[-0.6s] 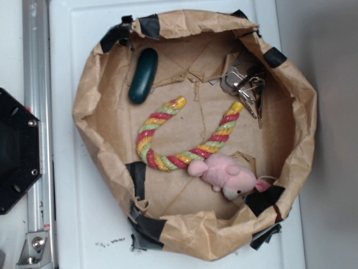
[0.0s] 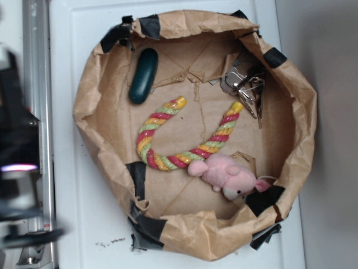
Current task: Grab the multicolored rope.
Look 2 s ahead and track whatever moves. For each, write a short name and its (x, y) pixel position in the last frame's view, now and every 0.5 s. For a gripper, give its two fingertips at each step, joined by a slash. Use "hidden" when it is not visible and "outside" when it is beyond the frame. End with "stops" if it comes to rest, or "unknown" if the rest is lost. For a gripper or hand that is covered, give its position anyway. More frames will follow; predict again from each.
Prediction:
multicolored twisted rope: (187, 138) (187, 138) (187, 138) (187, 139) (209, 119)
pink plush toy: (227, 176) (227, 176) (227, 176) (227, 176) (237, 170)
black robot gripper: outside (187, 137)/(238, 137) (162, 150)/(206, 150) (163, 156)/(183, 156) (194, 136)/(206, 136)

